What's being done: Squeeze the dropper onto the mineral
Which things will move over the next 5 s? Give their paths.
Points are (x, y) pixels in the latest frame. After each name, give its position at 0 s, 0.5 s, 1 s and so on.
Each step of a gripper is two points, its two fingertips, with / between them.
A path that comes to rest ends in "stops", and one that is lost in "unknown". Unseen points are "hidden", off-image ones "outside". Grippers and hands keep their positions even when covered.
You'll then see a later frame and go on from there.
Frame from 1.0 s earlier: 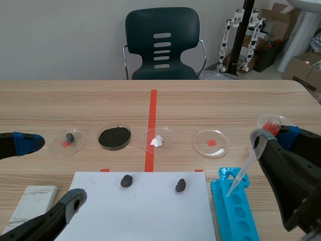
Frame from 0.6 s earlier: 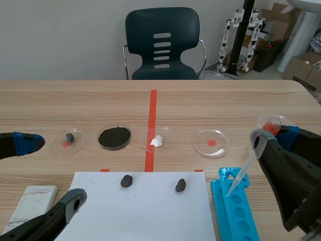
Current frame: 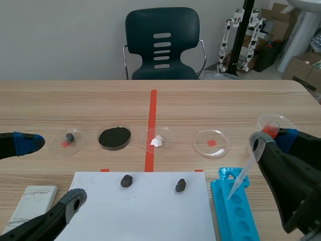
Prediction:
clear plastic dropper with red band: (254, 154) (246, 122) (217, 109) (182, 92) (155, 97) (152, 108) stops
robot's right gripper: (259, 137)/(268, 134) (246, 102)/(254, 98) (216, 96)/(221, 93) (172, 77)/(176, 74) (150, 81)/(154, 78) (145, 91)/(149, 88) (146, 94)/(150, 91) stops

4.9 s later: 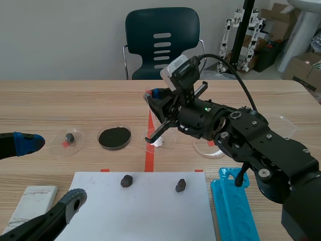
clear plastic dropper with red band: (151, 110) (152, 110) (155, 109) (175, 110) (213, 143) (236, 155) (251, 154) (260, 153) stops
robot's right gripper: (148, 93)/(148, 93) (147, 94)/(148, 93) (149, 92)/(150, 91) (174, 87)/(176, 85) (212, 139)/(214, 137) (253, 136)/(255, 135) (264, 132)/(266, 131) (263, 137)/(264, 136) stops

